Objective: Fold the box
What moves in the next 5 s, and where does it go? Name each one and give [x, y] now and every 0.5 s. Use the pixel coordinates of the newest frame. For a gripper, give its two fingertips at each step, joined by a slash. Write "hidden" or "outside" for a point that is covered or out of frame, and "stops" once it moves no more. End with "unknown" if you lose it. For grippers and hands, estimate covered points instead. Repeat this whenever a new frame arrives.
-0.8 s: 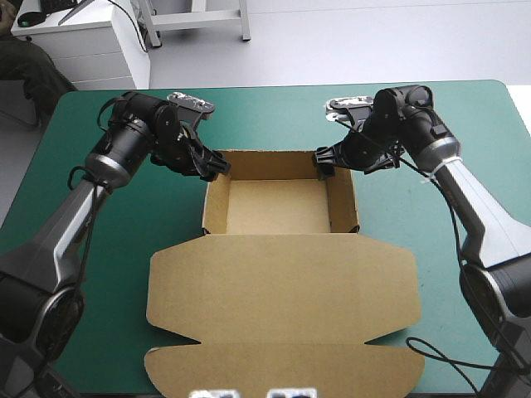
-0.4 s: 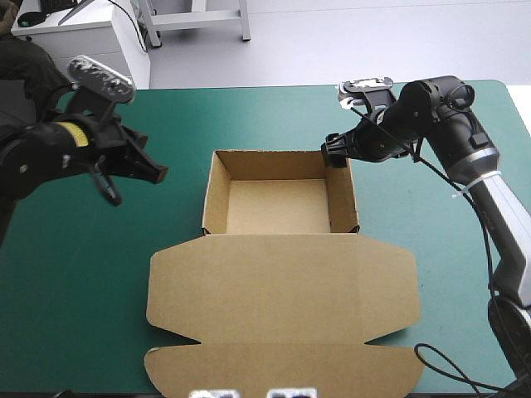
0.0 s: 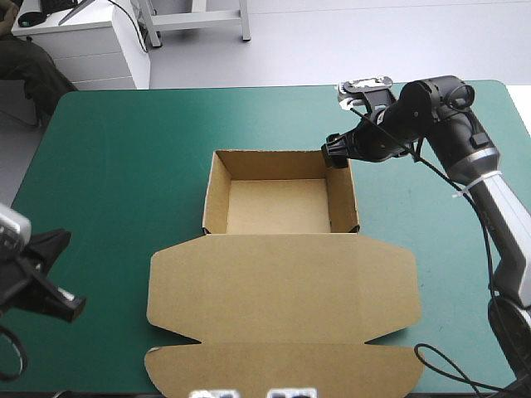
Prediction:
brown cardboard box with open lid: [284, 282] [284, 282] [284, 282] [292, 284] [304, 286] [329, 267] [391, 222] [439, 220] [447, 221] stops
left gripper: [80, 309]/[68, 235] [101, 364]/[87, 303] [110, 375]/[93, 323] stops
right gripper: [330, 165]/[329, 143] [330, 166]/[329, 143] [326, 180]/[322, 160] [331, 191]/[331, 175] [342, 198]/[349, 189] [353, 172]/[361, 164] [449, 137]/[459, 131] [518, 146]/[525, 141] [522, 150]/[529, 144] [496, 137]/[513, 131] [459, 114]/[475, 109]

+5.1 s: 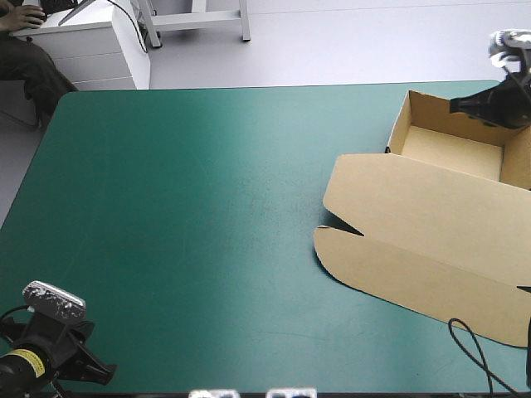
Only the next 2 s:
left gripper: [112, 375]/[93, 325] [113, 374]/[94, 325] [123, 369]/[108, 319] [133, 378]/[118, 333] [135, 378]/[121, 333]
right gripper: [453, 110]/[469, 105] [383, 205]/[393, 184] [399, 318]/[406, 278] [409, 375]/[415, 319] [411, 384]/[417, 323]

